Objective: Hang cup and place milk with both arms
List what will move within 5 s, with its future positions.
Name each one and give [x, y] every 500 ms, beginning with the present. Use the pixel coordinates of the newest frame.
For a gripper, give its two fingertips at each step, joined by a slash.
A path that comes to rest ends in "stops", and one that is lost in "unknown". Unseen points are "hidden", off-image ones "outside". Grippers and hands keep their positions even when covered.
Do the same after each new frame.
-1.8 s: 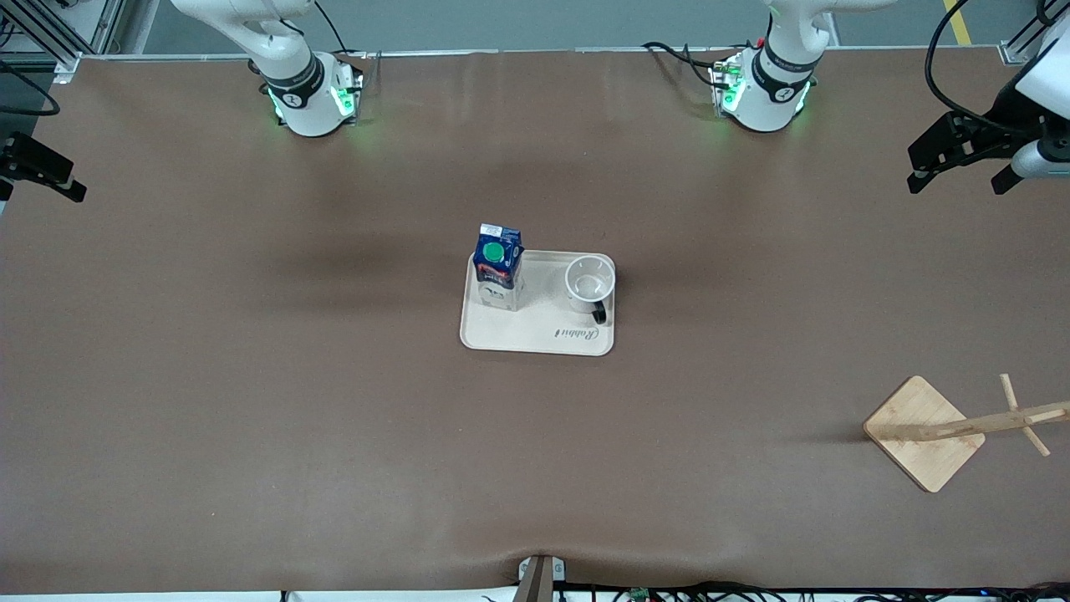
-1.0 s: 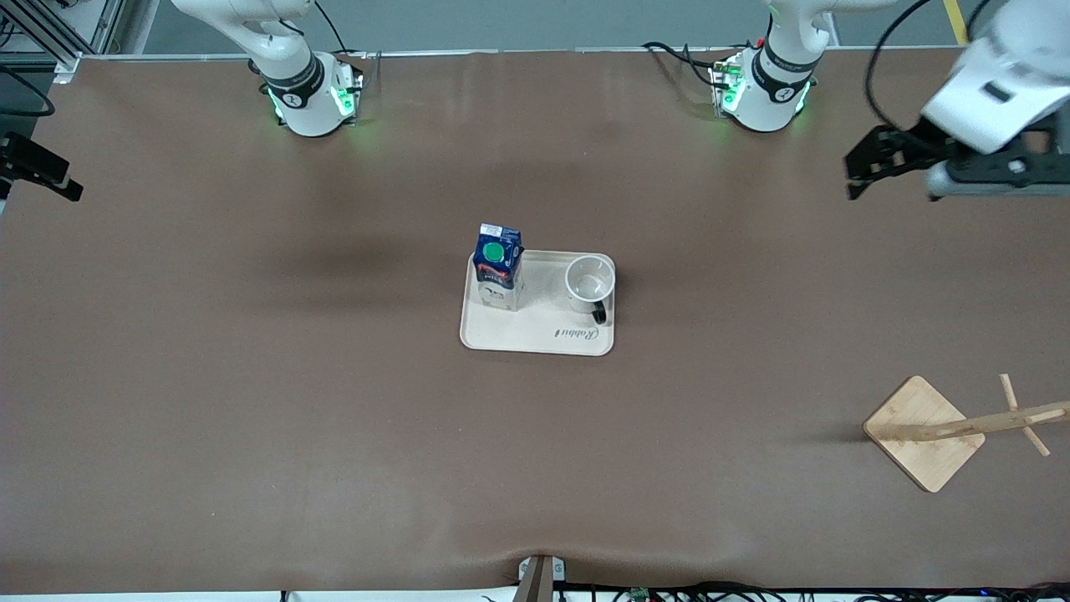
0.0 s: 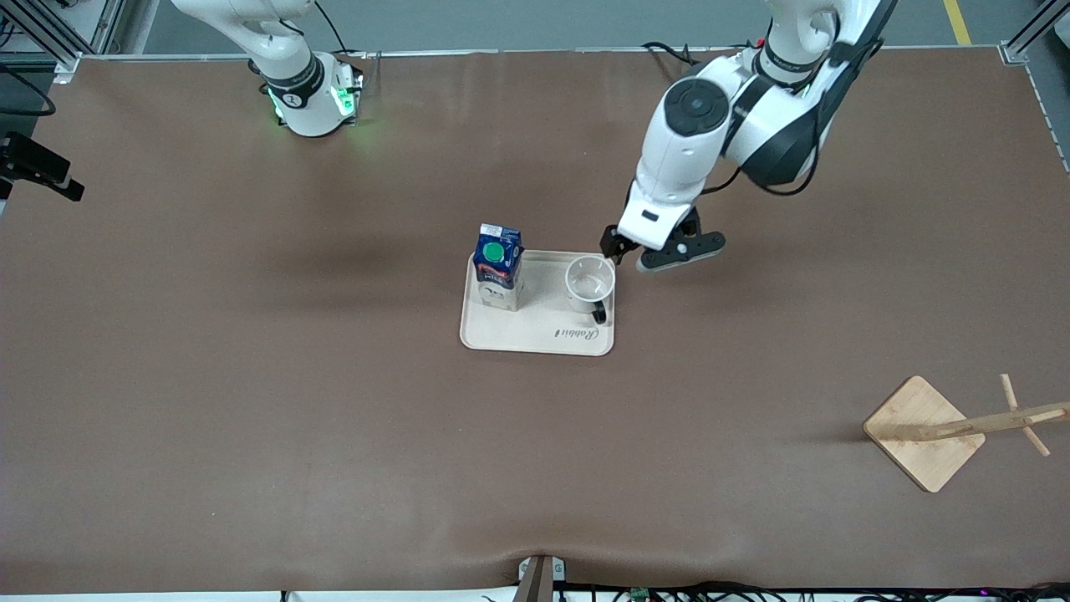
white smiley mug: [590, 284] [590, 284] [590, 284] [586, 290] [616, 309] [731, 334] [830, 352] [918, 368] [979, 388] [996, 414] [1012, 440]
robot's left gripper: [617, 258]/[664, 245] [588, 275]/[628, 260] [590, 272]/[616, 262] [599, 273]/[608, 270] [624, 292]/[627, 291] [750, 315]/[754, 314] [892, 335]/[896, 333] [960, 348]/[963, 347] [1009, 360]/[1012, 358] [1027, 365]/[1031, 363] [1018, 370]/[1035, 360]
robot's right gripper: [11, 193]/[79, 195] [11, 193]/[78, 195] [13, 195]/[80, 197] [13, 195]/[81, 197] [15, 195]/[83, 197] [26, 194]/[92, 196] [33, 191]/[99, 191] [35, 191]/[102, 192] [50, 204]/[116, 204] [65, 224]/[128, 225] [74, 252]/[138, 252]

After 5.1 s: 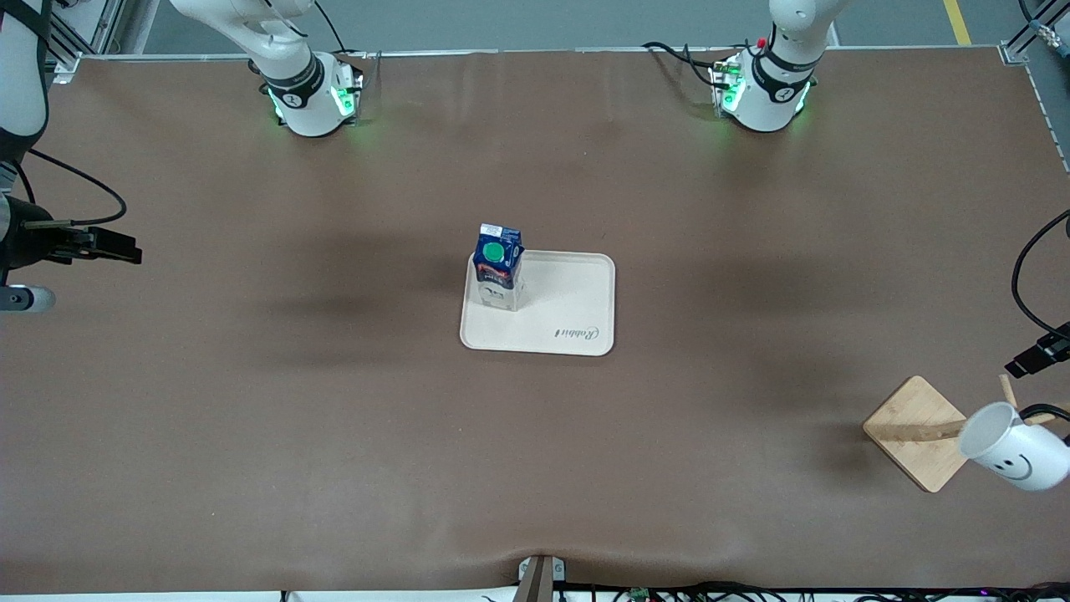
white smiley mug: [1015, 445] [1000, 420] [1000, 410] [1010, 436] [1006, 428] [1002, 420] [998, 413] [998, 413] [1000, 418] stops
robot's left gripper: [1015, 372]/[1037, 358] [967, 368]/[1017, 346] [921, 334]/[982, 321] [913, 296]/[981, 286] [905, 271]/[976, 263] [892, 240]/[968, 233] [902, 224]/[979, 219] [903, 212]/[979, 211] [912, 202]/[986, 199] [915, 207]/[988, 203] [917, 224]/[989, 220]
robot's right gripper: [73, 256]/[137, 255] [101, 241]/[166, 236] [125, 276]/[192, 269] [187, 263]/[248, 268] [239, 252]/[291, 261] [351, 250]/[402, 268] [403, 255]/[452, 270] [440, 240]/[490, 252] [462, 242]/[510, 256] [470, 240]/[517, 252] [477, 241]/[518, 250]

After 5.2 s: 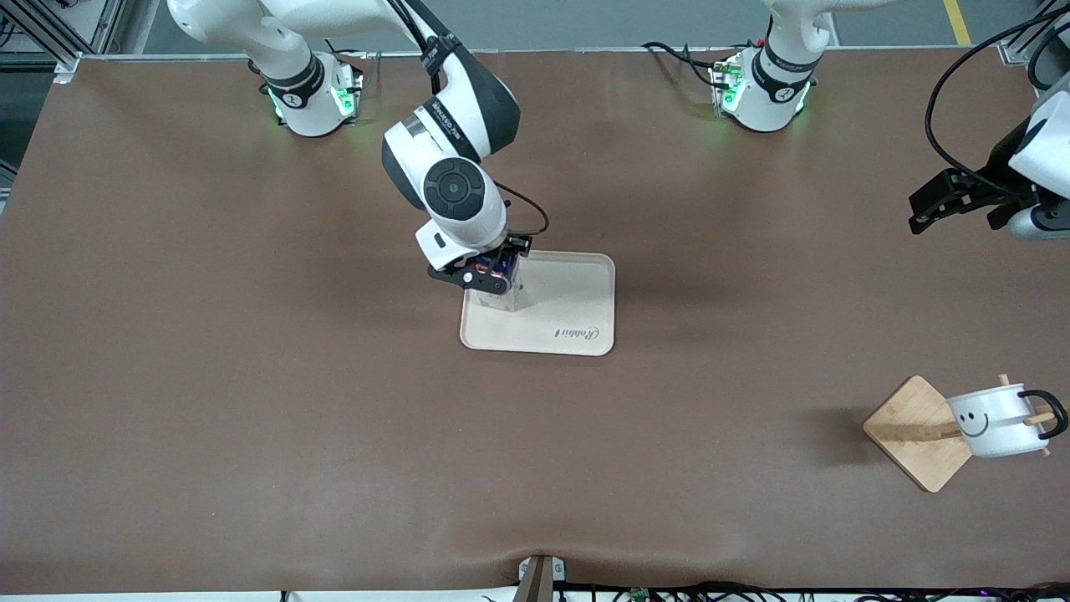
blue and white milk carton: [498, 269] [496, 276] [453, 284] [389, 282] [318, 281] [242, 281] [208, 283] [216, 282] [222, 280] stops
robot's right gripper: [478, 242]/[513, 251] [476, 249]/[507, 260] [427, 259]/[458, 274] [367, 257]/[400, 270] [253, 261]/[287, 270] [182, 261]/[214, 266] [160, 267]/[192, 268] [173, 266]/[204, 266] [183, 266]/[214, 267] [183, 265]/[216, 267] [181, 263]/[223, 265]

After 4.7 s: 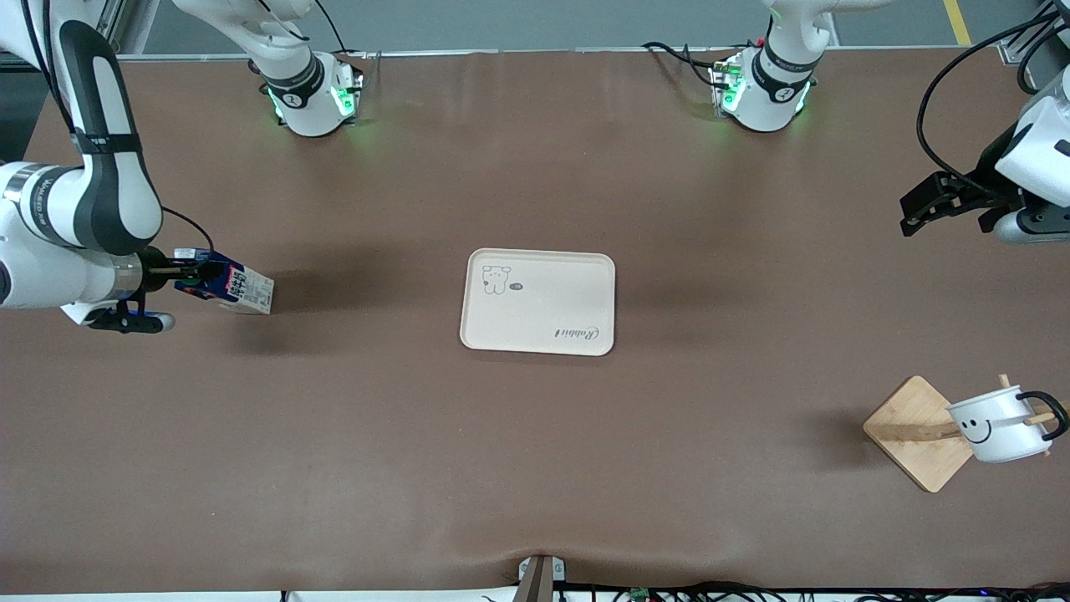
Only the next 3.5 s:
robot's right gripper: [181, 264]/[218, 267] [179, 263]/[223, 266] [155, 257]/[203, 259] [121, 274]/[176, 275] [56, 306]/[121, 305] [45, 259]/[116, 255] [16, 208]/[89, 206] [39, 177]/[109, 174]

